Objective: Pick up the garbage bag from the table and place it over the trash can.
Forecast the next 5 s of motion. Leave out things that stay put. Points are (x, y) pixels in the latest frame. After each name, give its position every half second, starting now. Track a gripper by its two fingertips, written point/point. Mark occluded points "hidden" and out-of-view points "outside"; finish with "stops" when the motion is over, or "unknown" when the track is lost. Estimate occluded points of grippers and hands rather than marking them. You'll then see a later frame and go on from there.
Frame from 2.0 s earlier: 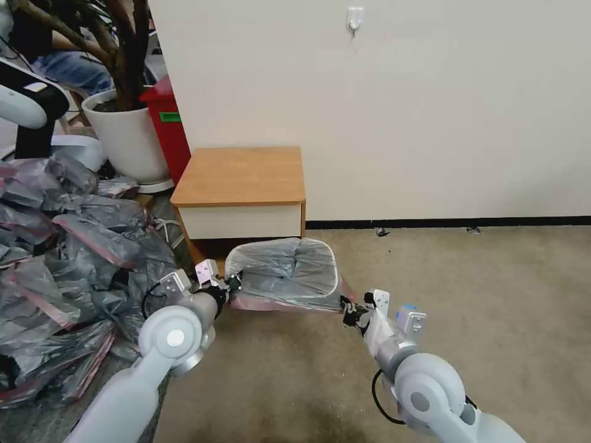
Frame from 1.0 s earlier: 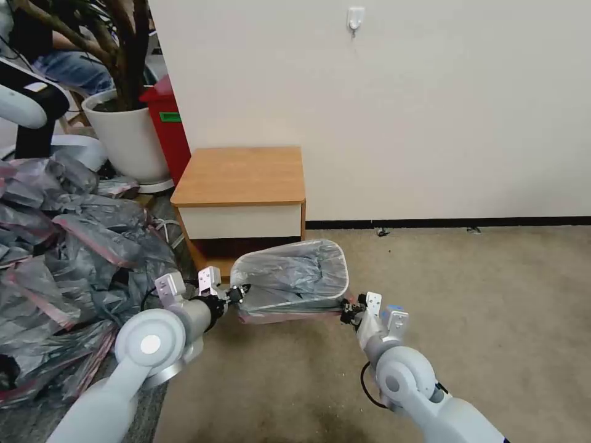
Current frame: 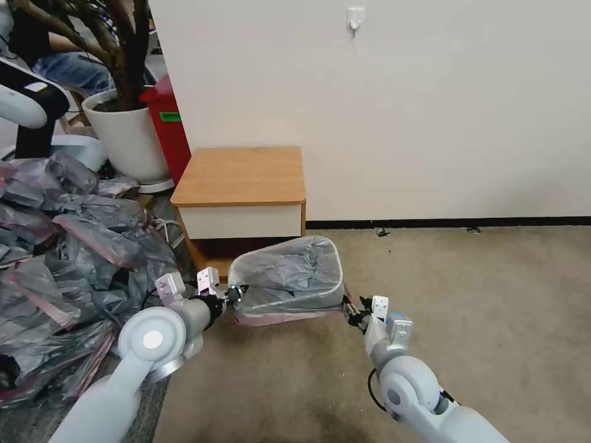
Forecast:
gray garbage bag with red drawstring: (289, 281) (286, 282) (283, 282) (277, 284) (272, 286) (291, 294) (303, 300) (312, 305) (318, 309) (323, 312) (326, 310)
white rectangular trash can: (285, 277) (281, 277) (277, 277) (272, 280) (272, 284) (291, 294) (303, 300) (312, 304) (318, 309) (323, 311) (326, 309)
robot's left gripper: (246, 288)/(247, 287) (238, 284)/(239, 284) (238, 286)/(239, 285) (231, 284)/(232, 284) (228, 277)/(229, 277) (246, 278)/(247, 278) (262, 281)/(263, 281) (268, 280)/(269, 280) (273, 287)/(274, 287) (279, 290)/(280, 290) (283, 289)/(284, 289)
robot's right gripper: (363, 299)/(345, 297) (392, 309)/(356, 305) (385, 307)/(351, 300) (417, 266)/(384, 265) (359, 269)/(349, 275) (313, 294)/(313, 294) (314, 309)/(314, 309) (319, 306)/(319, 306) stops

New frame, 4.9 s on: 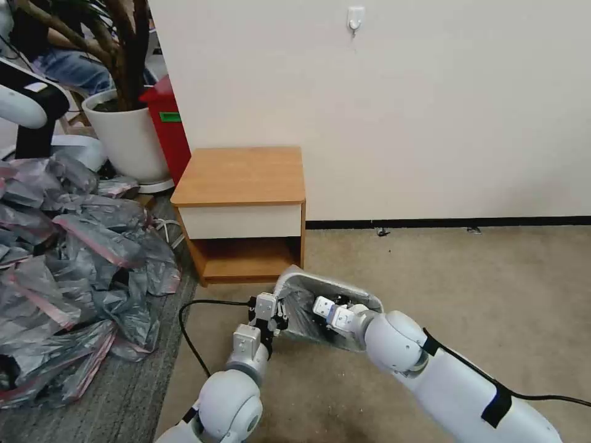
gray garbage bag with red drawstring: (326, 310) (328, 309) (329, 310) (330, 314) (331, 317) (330, 317) (325, 315) (321, 313) (317, 313) (313, 312) (313, 319)
white rectangular trash can: (326, 309) (328, 308) (329, 309) (330, 313) (331, 315) (330, 315) (325, 313) (321, 311) (317, 311) (312, 310) (311, 317)
robot's left gripper: (282, 289)/(283, 289) (284, 290)/(285, 290) (286, 290)/(287, 290) (286, 291)/(287, 292) (287, 292)/(288, 292) (286, 291)/(287, 291) (284, 289)/(284, 289) (276, 287)/(277, 287) (274, 287)/(274, 288) (268, 286)/(269, 287) (268, 307)/(269, 307)
robot's right gripper: (319, 305)/(319, 306) (323, 305)/(323, 305) (322, 304)/(322, 305) (323, 306)/(323, 306) (329, 309)/(329, 309) (331, 309)/(331, 310) (332, 308)/(332, 308) (324, 305)/(324, 305) (312, 302)/(312, 303) (321, 303)/(321, 303) (332, 240)/(332, 240)

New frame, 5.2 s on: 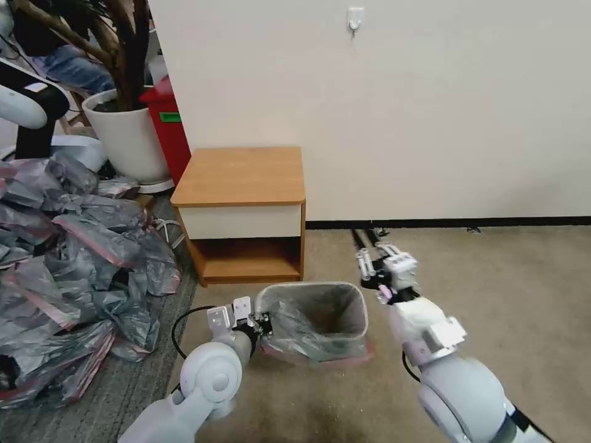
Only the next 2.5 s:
robot's left gripper: (267, 315)/(268, 314) (266, 327)/(270, 326) (251, 329)/(275, 322) (223, 285)/(260, 280) (169, 275)/(216, 276) (173, 289)/(218, 289)
robot's right gripper: (361, 224)/(353, 227) (408, 228)/(369, 234) (421, 232)/(369, 240) (439, 234)/(386, 239) (426, 269)/(377, 276) (414, 285)/(369, 292)

